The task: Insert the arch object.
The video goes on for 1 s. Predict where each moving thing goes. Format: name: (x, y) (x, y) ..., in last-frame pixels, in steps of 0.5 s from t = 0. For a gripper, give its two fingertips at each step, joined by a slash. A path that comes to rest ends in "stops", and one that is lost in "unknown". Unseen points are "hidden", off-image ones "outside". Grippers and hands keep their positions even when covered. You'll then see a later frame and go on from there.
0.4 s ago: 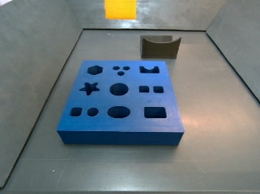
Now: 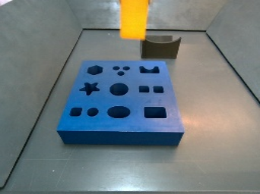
yellow arch block: (134, 16) (146, 36) (152, 50)
robot gripper: (121, 11)/(148, 12) (134, 34)/(160, 34) (140, 49)/(165, 49)

